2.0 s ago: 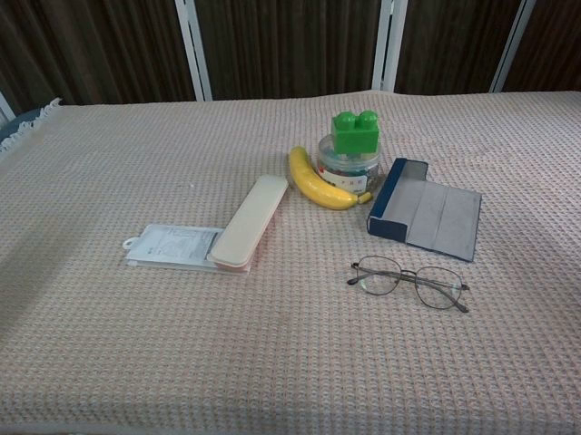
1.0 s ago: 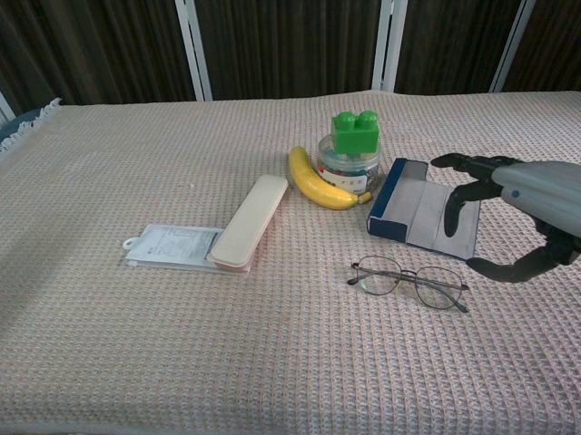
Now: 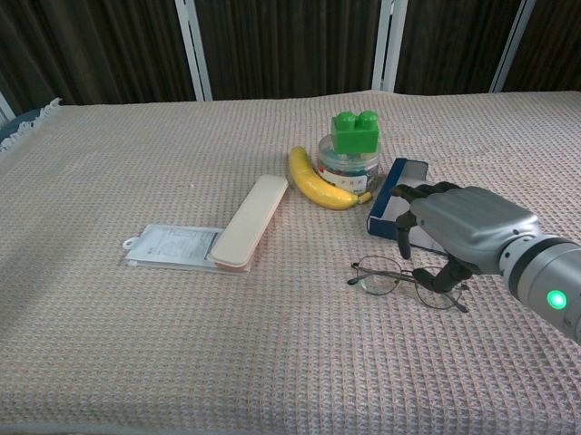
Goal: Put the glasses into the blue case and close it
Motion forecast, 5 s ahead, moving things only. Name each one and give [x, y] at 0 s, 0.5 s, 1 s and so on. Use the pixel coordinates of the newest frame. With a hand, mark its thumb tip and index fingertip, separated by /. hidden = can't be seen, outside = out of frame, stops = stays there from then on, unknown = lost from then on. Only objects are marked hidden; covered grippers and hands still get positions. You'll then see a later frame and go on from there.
wire-frame glasses: [409, 283] [409, 283] [410, 285] [435, 261] [496, 210] [466, 190] [424, 197] [411, 197] stops
five-fingered robot hand: [415, 273]/[406, 256] [409, 279]/[404, 268] [405, 282]/[406, 275] [430, 258]/[430, 252] [495, 205]/[495, 200] [472, 186]/[470, 181] [430, 195]/[428, 189] [418, 198]/[414, 190] [417, 198]/[407, 186] [429, 196]/[398, 162] [486, 214]/[455, 181]

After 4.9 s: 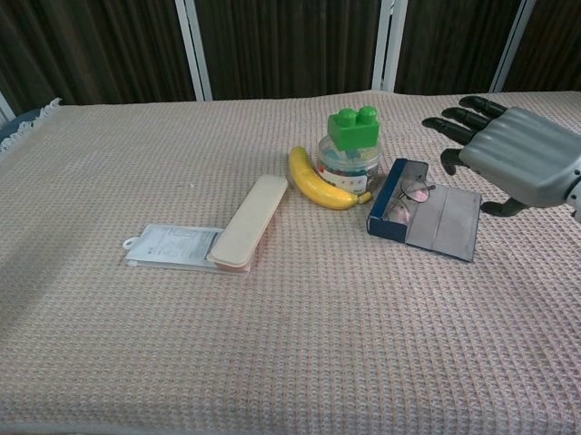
wire-frame glasses: [408, 199] [408, 199] [408, 199] [399, 195] [388, 191] [382, 188] [385, 186] [429, 210] [450, 220] hidden hidden
blue glasses case: [425, 209] [425, 209] [425, 209] [414, 204] [401, 196] [390, 191] [389, 189] [435, 212] [454, 221] stops
yellow banana: [320, 185] [320, 185] [320, 185] [318, 185] [311, 183] stops
clear plastic jar: [349, 166] [349, 166] [349, 166] [346, 165] [338, 162] stops
green toy block: [353, 129] [353, 129] [353, 129] [351, 128] [342, 125] [337, 123] stops
five-fingered robot hand: [483, 208]/[452, 173] [498, 241]/[466, 210] [478, 237]/[452, 217] [467, 230]/[443, 204] [449, 214]/[430, 191] [428, 202]/[418, 189] [426, 199]/[421, 192] [476, 225]/[471, 218] [481, 219]/[475, 210] [466, 211]/[459, 199] [453, 203]/[437, 186]

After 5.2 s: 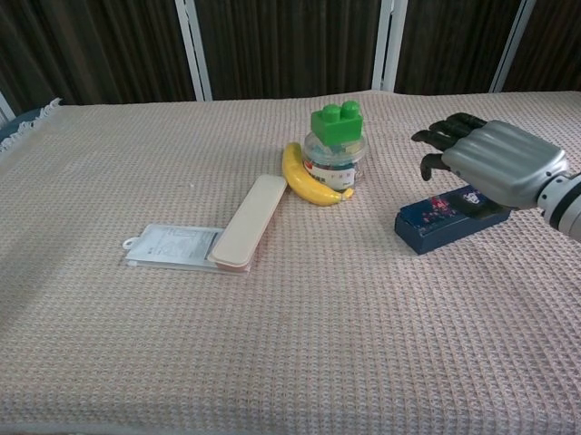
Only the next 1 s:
five-fingered robot hand: [450, 198]/[426, 179] [459, 197]/[418, 139] outside

